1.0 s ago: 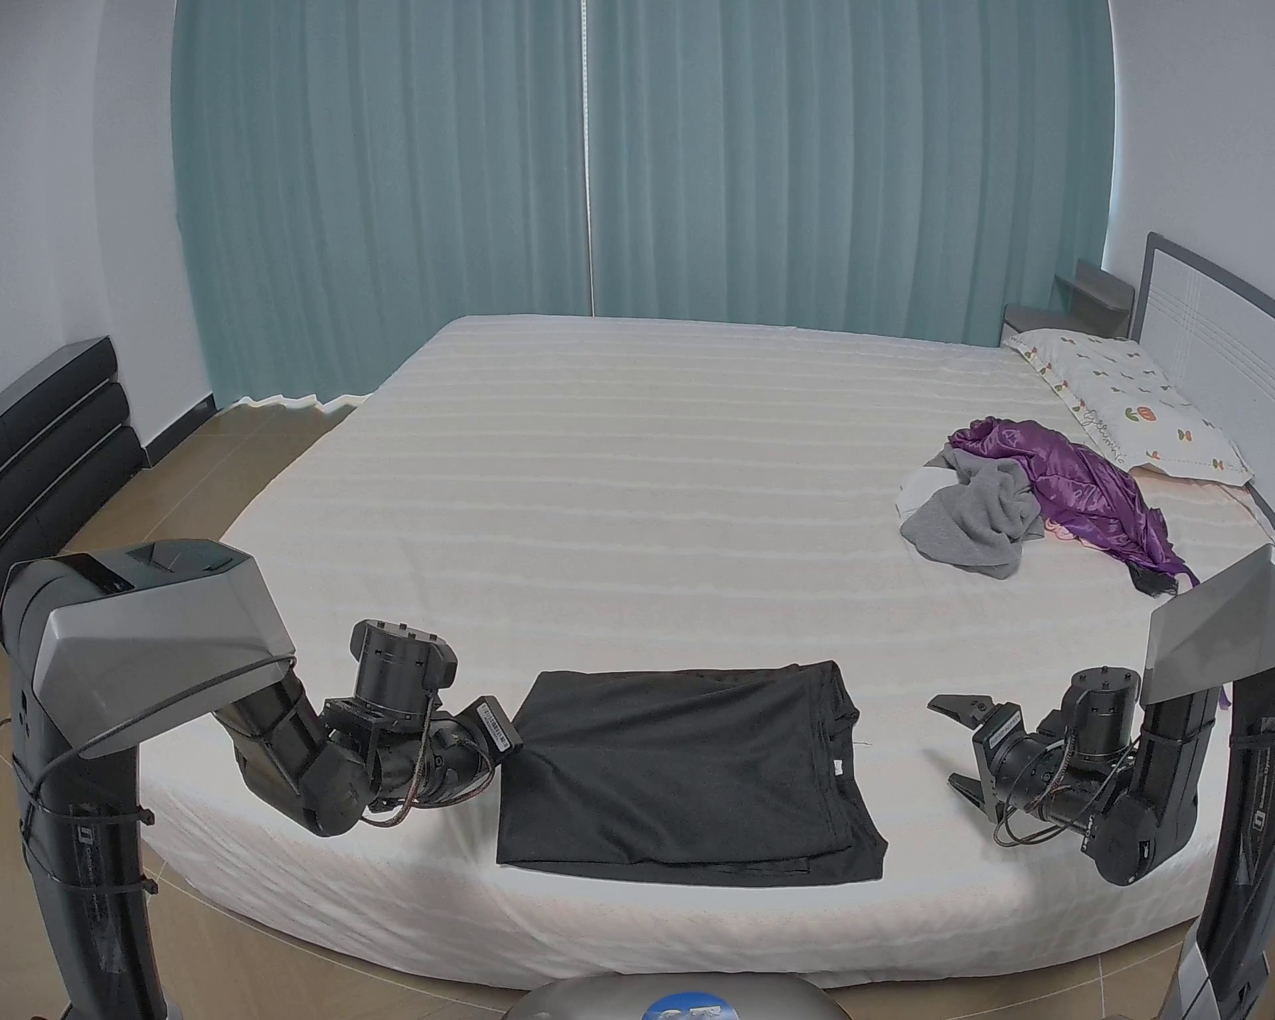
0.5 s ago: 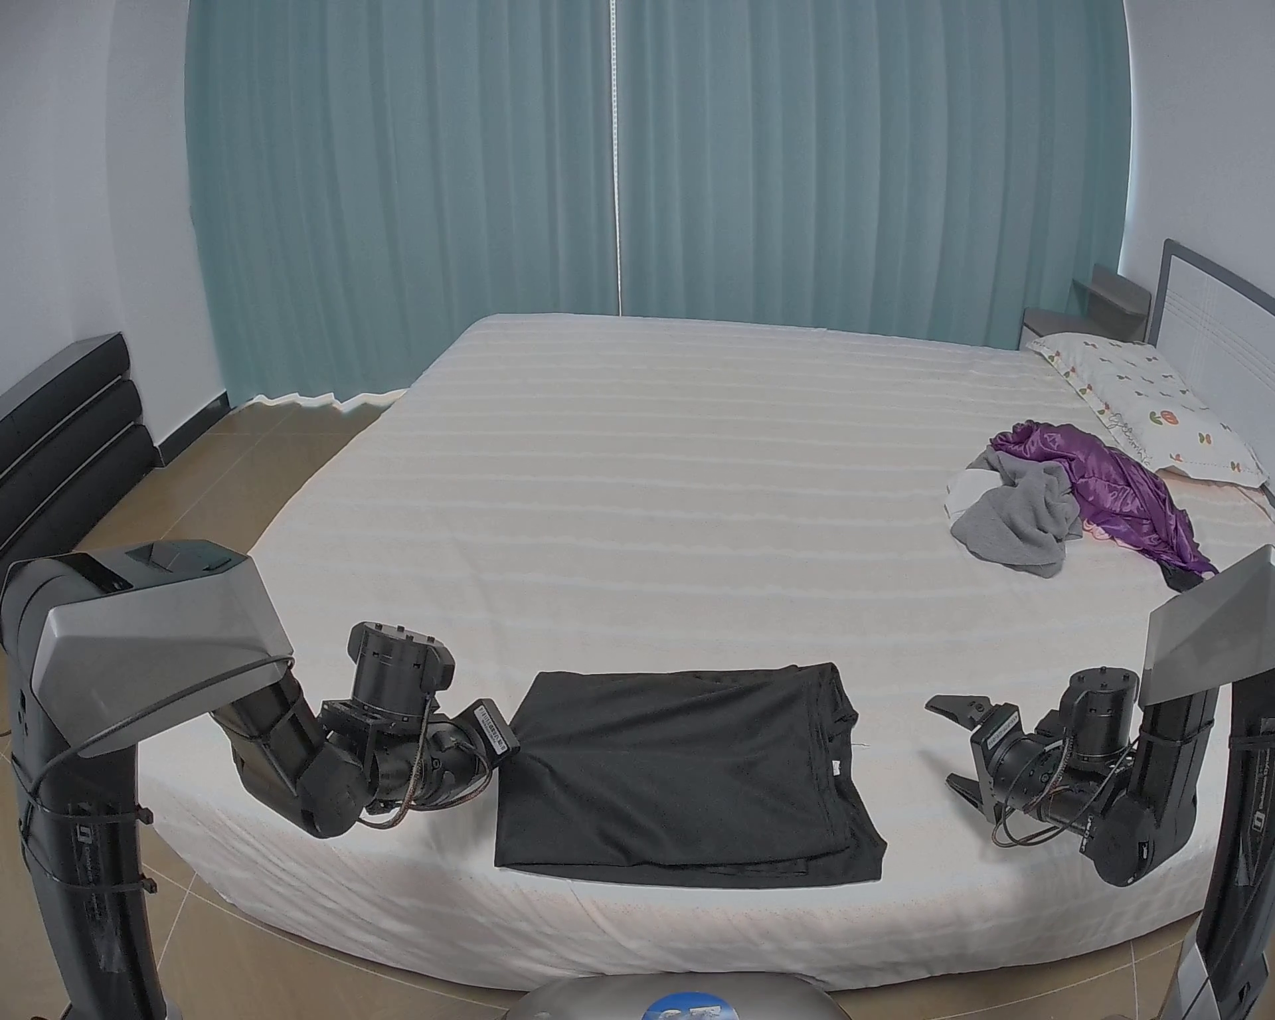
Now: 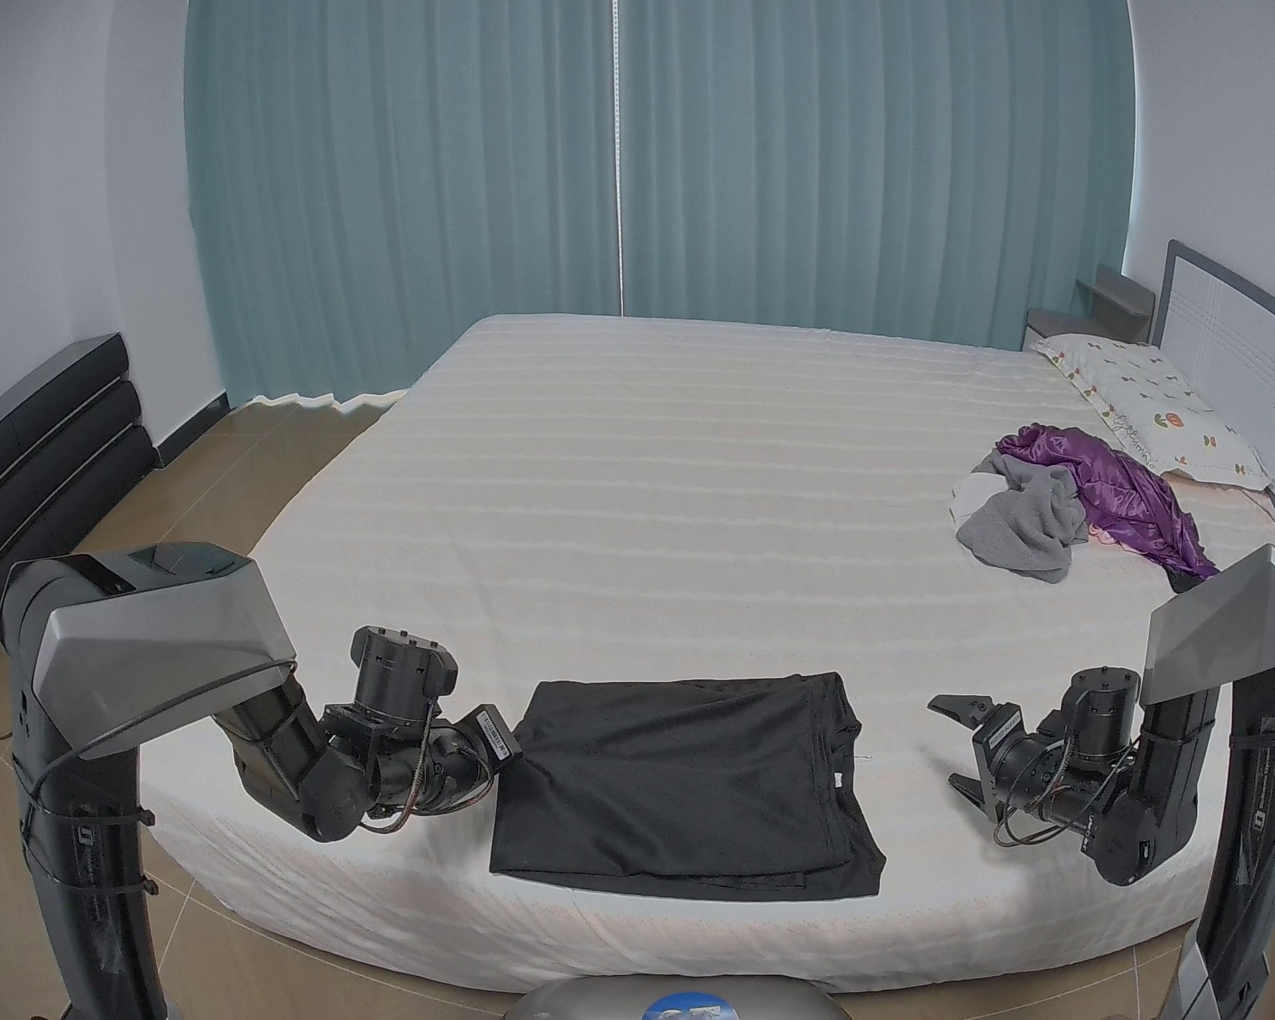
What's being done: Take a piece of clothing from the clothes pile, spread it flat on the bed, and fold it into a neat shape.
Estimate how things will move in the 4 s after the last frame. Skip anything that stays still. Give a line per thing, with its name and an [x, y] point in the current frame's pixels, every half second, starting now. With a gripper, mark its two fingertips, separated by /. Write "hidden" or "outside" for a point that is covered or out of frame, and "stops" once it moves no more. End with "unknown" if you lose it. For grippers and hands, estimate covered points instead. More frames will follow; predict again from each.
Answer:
robot's left gripper: [507, 750]/[513, 745] [472, 761]/[533, 700] [441, 688]/[487, 607] [287, 525]/[336, 432] [97, 525]/[148, 447] outside outside/[25, 798] [57, 836]/[145, 894] [65, 844]/[153, 901]
robot's right gripper: [934, 705]/[954, 777] [935, 705]/[954, 777] [978, 647]/[996, 720] [1120, 531]/[1149, 565] [1181, 713]/[1215, 695] [1227, 824]/outside [1251, 810]/outside [1196, 859]/[1265, 811] [1197, 858]/[1264, 812]

